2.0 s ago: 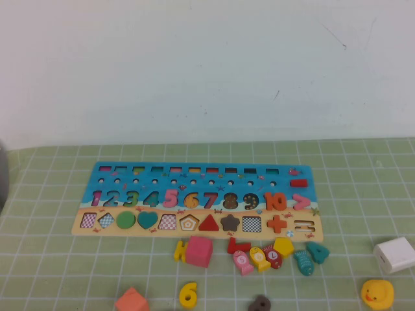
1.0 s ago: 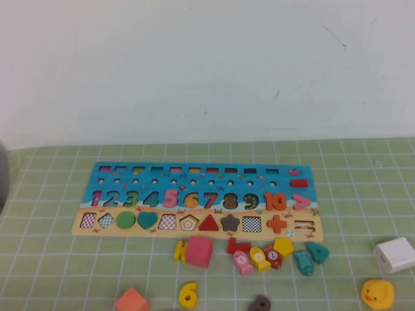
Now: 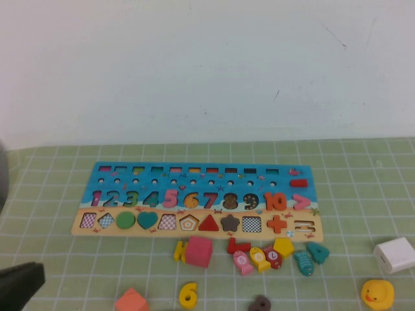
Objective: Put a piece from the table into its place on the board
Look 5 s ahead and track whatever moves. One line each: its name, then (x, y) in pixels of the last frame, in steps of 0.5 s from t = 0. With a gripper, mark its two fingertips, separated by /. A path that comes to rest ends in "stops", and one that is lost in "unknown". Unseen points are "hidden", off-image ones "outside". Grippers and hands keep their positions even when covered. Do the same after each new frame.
yellow number 6 piece: (188, 295) (188, 295) (188, 295) (188, 295) (188, 295) (189, 290) (192, 251) (193, 228) (194, 206) (193, 203) (192, 201)
robot's left gripper: (42, 274)/(42, 274) (94, 250)/(94, 250) (157, 297)/(157, 297) (183, 290)/(209, 304) (177, 283)/(202, 296) (178, 299)/(195, 309) (197, 248)/(212, 256) (194, 203)/(209, 208) (191, 208)/(204, 213) (185, 207)/(198, 212) (185, 204)/(197, 209)

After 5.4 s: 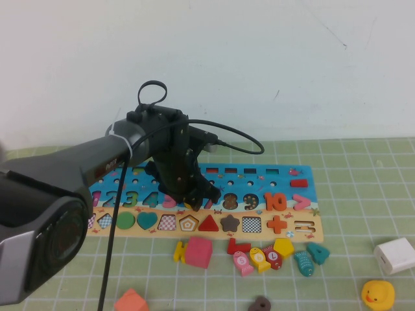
robot's left gripper: (185, 201)/(198, 207) (184, 199)/(200, 206) (190, 188)/(199, 192) (175, 161)/(175, 161) (109, 199)/(109, 199) (5, 285)/(5, 285) outside outside outside outside outside

